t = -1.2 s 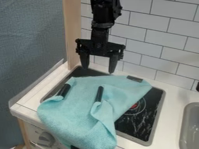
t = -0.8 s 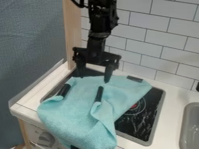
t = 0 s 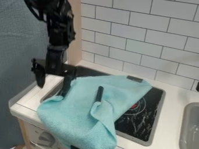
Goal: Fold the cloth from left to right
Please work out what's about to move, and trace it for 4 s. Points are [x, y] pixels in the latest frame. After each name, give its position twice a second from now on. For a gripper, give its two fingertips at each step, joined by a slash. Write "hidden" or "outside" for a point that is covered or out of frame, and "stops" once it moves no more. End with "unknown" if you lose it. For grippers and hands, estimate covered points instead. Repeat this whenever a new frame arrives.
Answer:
light blue cloth: [91, 108] [91, 108] [89, 107] [87, 107] [90, 108] [94, 109] [98, 111] [101, 111] [101, 111]
black robot gripper: [41, 88]/[64, 94] [41, 99]/[64, 103] [47, 99]/[60, 102] [52, 99]/[57, 101] [66, 99]/[71, 100] [83, 98]/[88, 99] [99, 102]/[104, 104] [112, 113]/[119, 115] [110, 115]/[127, 119]

